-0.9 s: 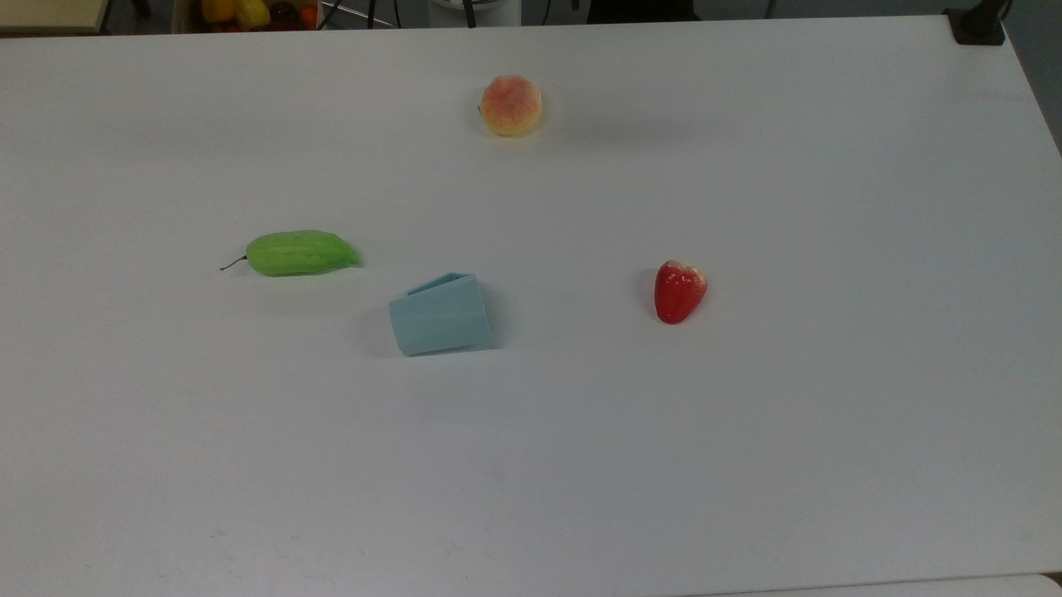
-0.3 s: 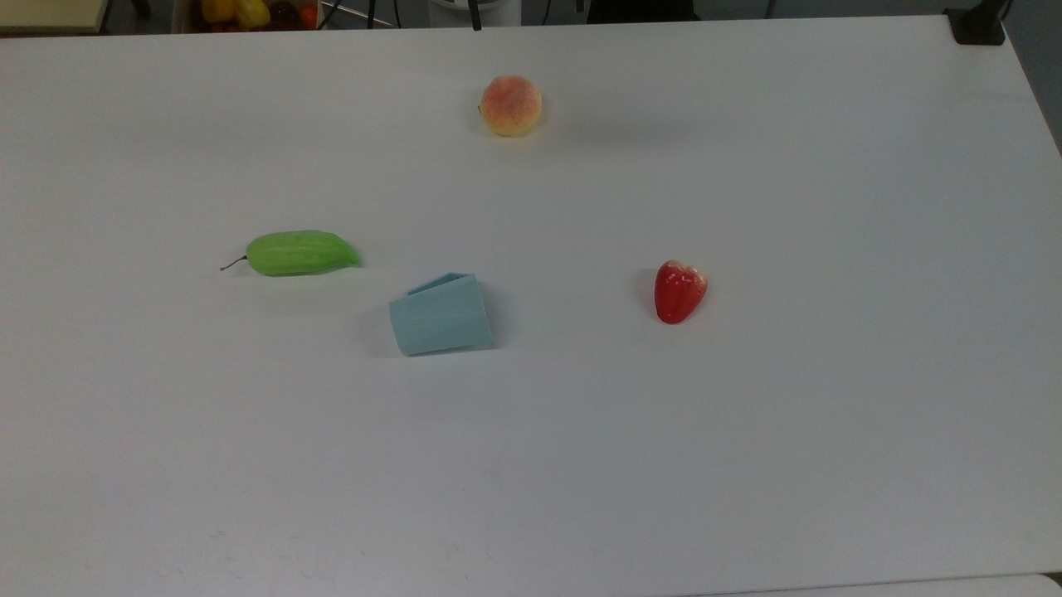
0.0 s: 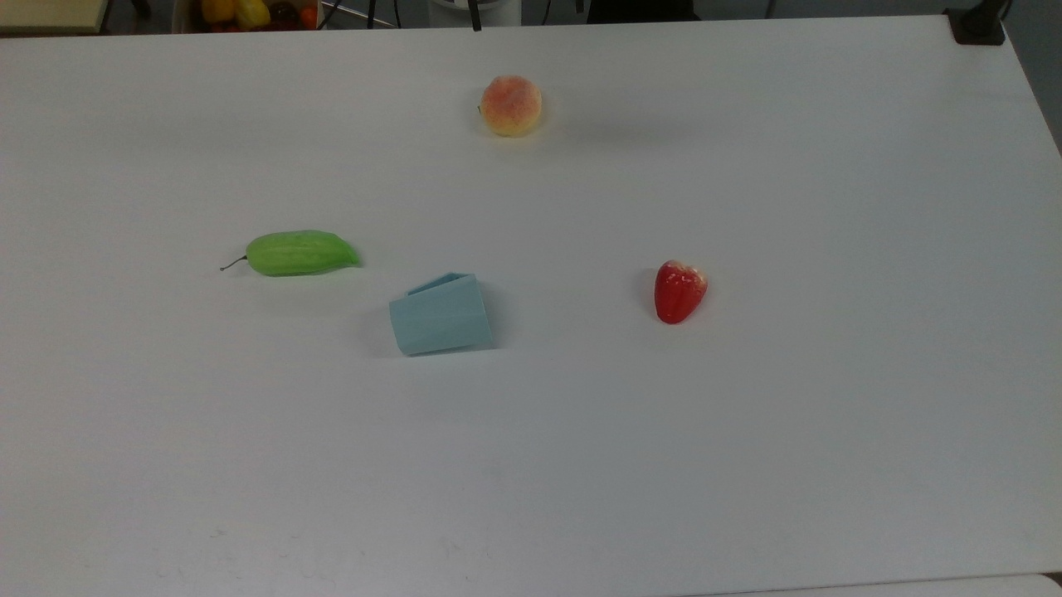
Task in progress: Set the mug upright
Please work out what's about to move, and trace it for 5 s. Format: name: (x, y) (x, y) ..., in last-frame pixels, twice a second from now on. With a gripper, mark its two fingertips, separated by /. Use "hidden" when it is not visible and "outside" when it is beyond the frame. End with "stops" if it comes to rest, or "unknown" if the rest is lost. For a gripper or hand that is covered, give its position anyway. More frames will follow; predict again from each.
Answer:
teal faceted mug: (443, 315) (443, 315) (443, 315) (443, 315) (443, 315) (443, 315) (443, 315) (440, 317) (430, 322) (446, 333) (468, 303)
gripper: (481, 26)/(573, 11) (475, 32)/(567, 19) (463, 73)/(557, 64) (478, 134)/(568, 138) (472, 201)/(555, 220) (471, 245)/(547, 268) (438, 283)/(506, 309) (399, 297)/(464, 325) (403, 312)/(431, 324) (413, 326)/(420, 329) (432, 303)/(440, 305)

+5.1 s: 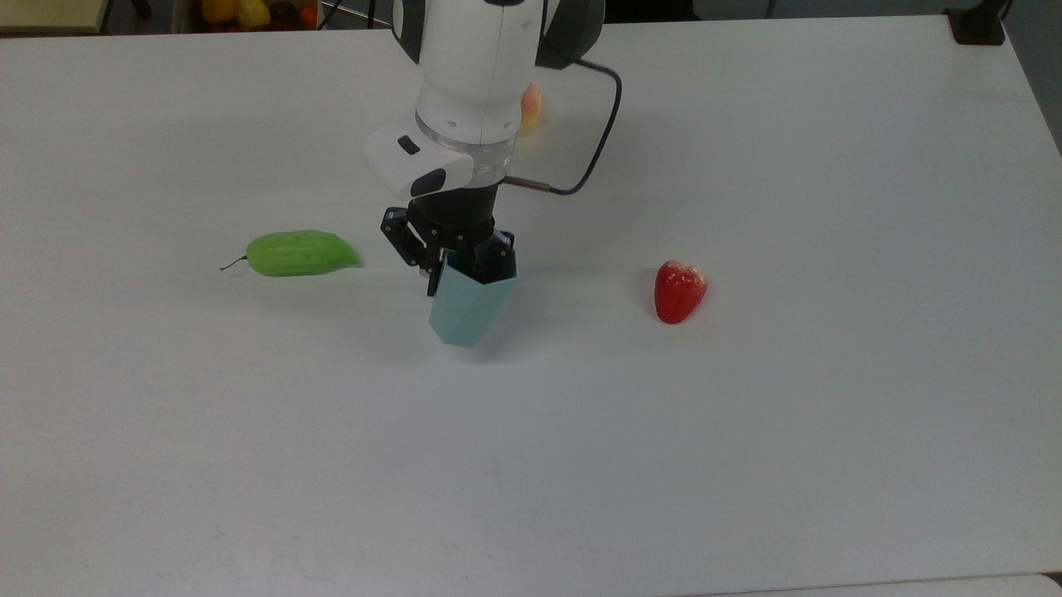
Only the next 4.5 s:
teal faceted mug: (473, 295) (520, 244) (540, 219) (537, 213) stops
gripper: (437, 290)/(445, 292) (491, 255)/(499, 254) (511, 236)/(518, 234) (511, 240)/(518, 237) (500, 246)/(529, 231) (481, 234)/(549, 204) (463, 96)/(551, 86) outside (429, 8)/(522, 5) (429, 37)/(521, 34)

